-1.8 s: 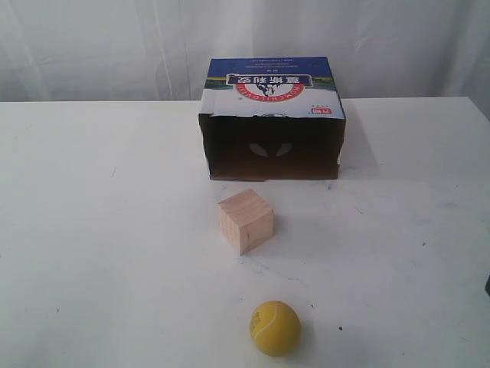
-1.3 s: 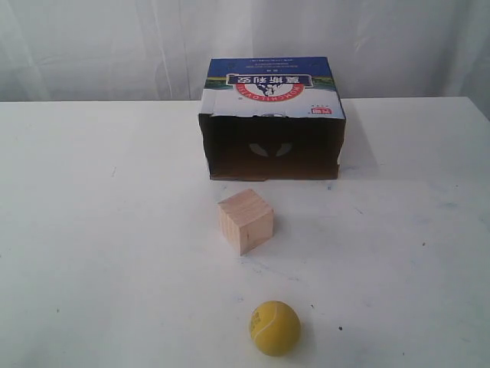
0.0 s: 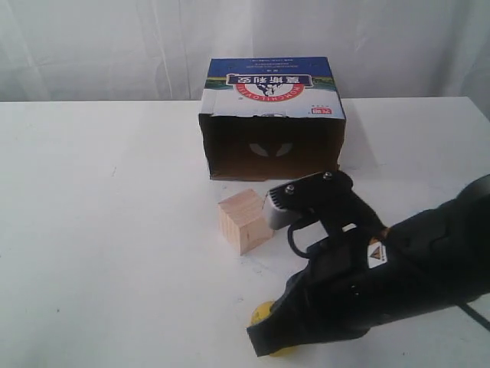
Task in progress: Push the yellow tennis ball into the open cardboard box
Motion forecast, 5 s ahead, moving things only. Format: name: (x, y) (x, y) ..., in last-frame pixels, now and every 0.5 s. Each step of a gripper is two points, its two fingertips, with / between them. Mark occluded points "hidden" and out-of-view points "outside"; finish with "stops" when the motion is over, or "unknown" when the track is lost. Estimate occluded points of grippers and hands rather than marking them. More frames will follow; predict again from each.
yellow tennis ball: (276, 328) (277, 329) (289, 325) (342, 300) (356, 284) (352, 279) (347, 277) (348, 280) (344, 277) (333, 258) (320, 224)
robot's right gripper: (274, 320)/(274, 320) (264, 324)/(264, 324) (281, 315)/(281, 315) (348, 286)/(348, 286) (364, 280)/(364, 280) (351, 258)/(351, 258) (354, 238)/(354, 238) (355, 260)/(355, 260) (346, 270)/(346, 270) (328, 230)/(328, 230) (317, 230)/(317, 230)

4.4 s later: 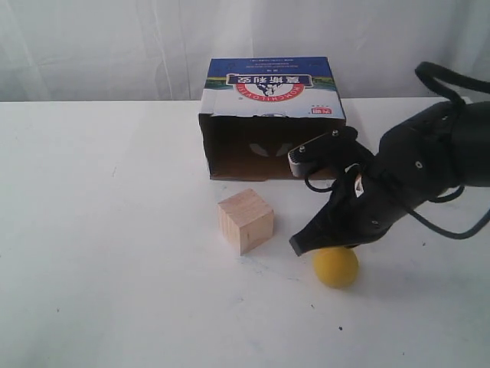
yellow tennis ball: (335, 265) (322, 231) (317, 215) (318, 213) (319, 213) (319, 213) (319, 212) (317, 213) (321, 215) (314, 208) (308, 204)
robot's right gripper: (330, 238)/(330, 238) (324, 226)/(324, 226) (311, 208)/(311, 208) (311, 203)/(311, 203) (321, 188)/(321, 188) (334, 227)/(334, 227) (318, 195)/(318, 195) (327, 205)/(327, 205) (319, 228)/(319, 228) (305, 190)/(305, 190) (313, 184)/(313, 184)

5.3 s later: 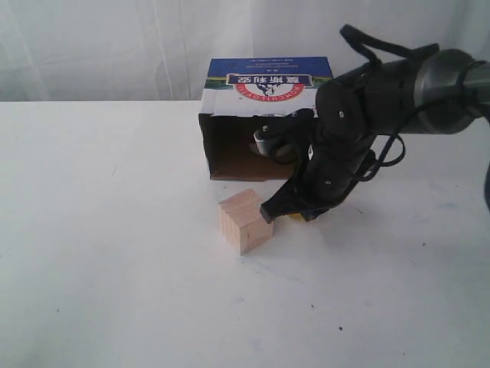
yellow tennis ball: (305, 202) (285, 172) (265, 142) (251, 127) (238, 114) (234, 122) (240, 120) (237, 115) (233, 114) (237, 115) (237, 119)
robot's right gripper: (305, 216)/(305, 216) (287, 164)/(287, 164) (306, 151)/(306, 151) (331, 148)/(331, 148) (355, 176)/(355, 176) (416, 252)/(416, 252) (453, 273)/(453, 273) (474, 282)/(474, 282) outside outside outside

